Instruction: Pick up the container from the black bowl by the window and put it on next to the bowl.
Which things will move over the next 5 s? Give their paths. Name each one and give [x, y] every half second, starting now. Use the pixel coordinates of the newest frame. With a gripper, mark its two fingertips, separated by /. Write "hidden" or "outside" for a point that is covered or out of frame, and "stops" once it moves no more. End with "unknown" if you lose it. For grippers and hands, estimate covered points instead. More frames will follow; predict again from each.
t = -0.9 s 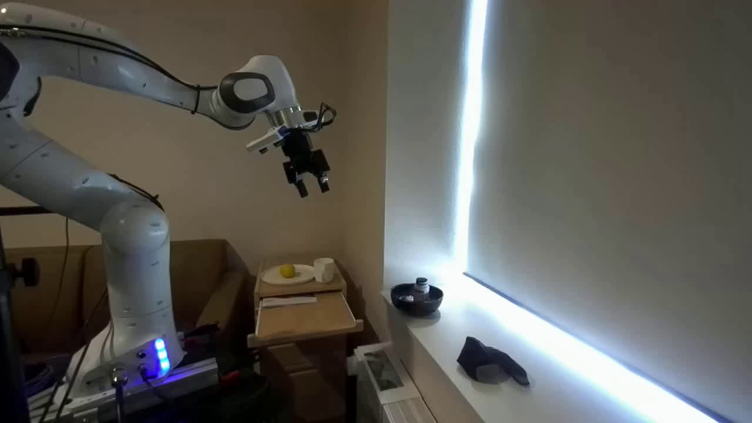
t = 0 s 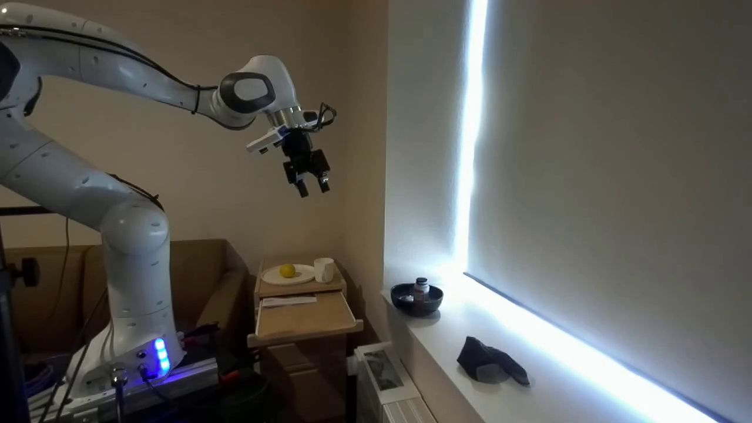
gripper: [326, 190]/[307, 196] [359, 222]/[348, 223] [371, 236]/[365, 231] [378, 247]/[379, 239] [396, 254]/[403, 245] [398, 256]/[401, 246] [411, 279]/[411, 269] [420, 282]/[423, 273] [424, 292]/[429, 283] [422, 297]/[428, 288] [422, 298]/[427, 291]

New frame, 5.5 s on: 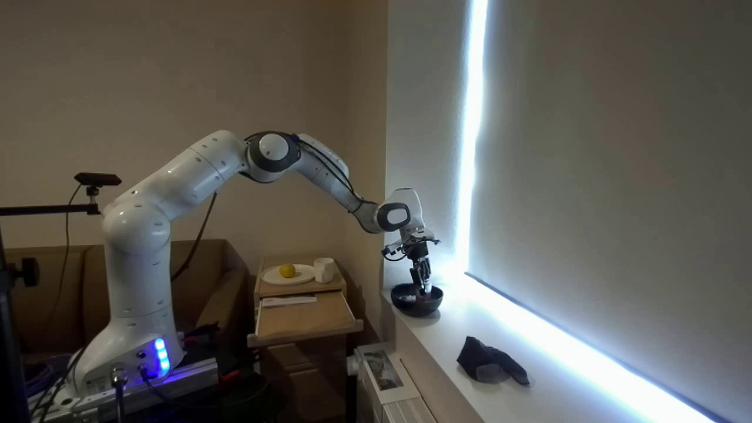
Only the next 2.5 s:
small white container with orange label: [423, 290] [438, 278] [444, 296] [450, 319] stops
gripper: [424, 294]/[428, 289] [440, 279]/[445, 273] [443, 295]/[452, 291] [448, 319]/[460, 316] [449, 322]/[463, 318] [442, 318]/[463, 313]

